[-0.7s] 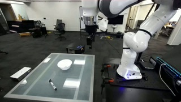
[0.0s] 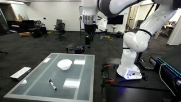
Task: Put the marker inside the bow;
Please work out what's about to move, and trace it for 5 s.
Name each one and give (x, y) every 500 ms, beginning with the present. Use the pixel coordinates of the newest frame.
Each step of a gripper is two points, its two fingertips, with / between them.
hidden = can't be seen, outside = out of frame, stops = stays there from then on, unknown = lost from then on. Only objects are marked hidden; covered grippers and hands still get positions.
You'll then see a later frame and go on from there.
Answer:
gripper: (91, 42)/(89, 48) (80, 42)/(75, 48) (67, 49)/(57, 55) (57, 59)/(44, 65) (52, 69)/(38, 76) (56, 74)/(44, 81) (59, 76)/(48, 83) (58, 76)/(47, 83) (57, 78)/(46, 84) (58, 79)/(48, 85) (58, 81)/(48, 87)

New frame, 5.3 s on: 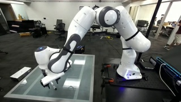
black and white marker: (53, 85) (53, 85) (51, 83) (51, 76) (56, 70) (61, 66) (64, 63) (66, 62) (64, 64) (66, 64) (66, 63)
gripper: (57, 83)/(49, 87) (54, 85)/(52, 86) (52, 83)/(50, 85) (52, 76)/(50, 77) (57, 69)/(55, 69) (63, 64)/(61, 65) (66, 61)/(64, 61) (67, 59)/(66, 59) (69, 59)/(65, 60) (70, 59)/(62, 60) (68, 56)/(59, 56)

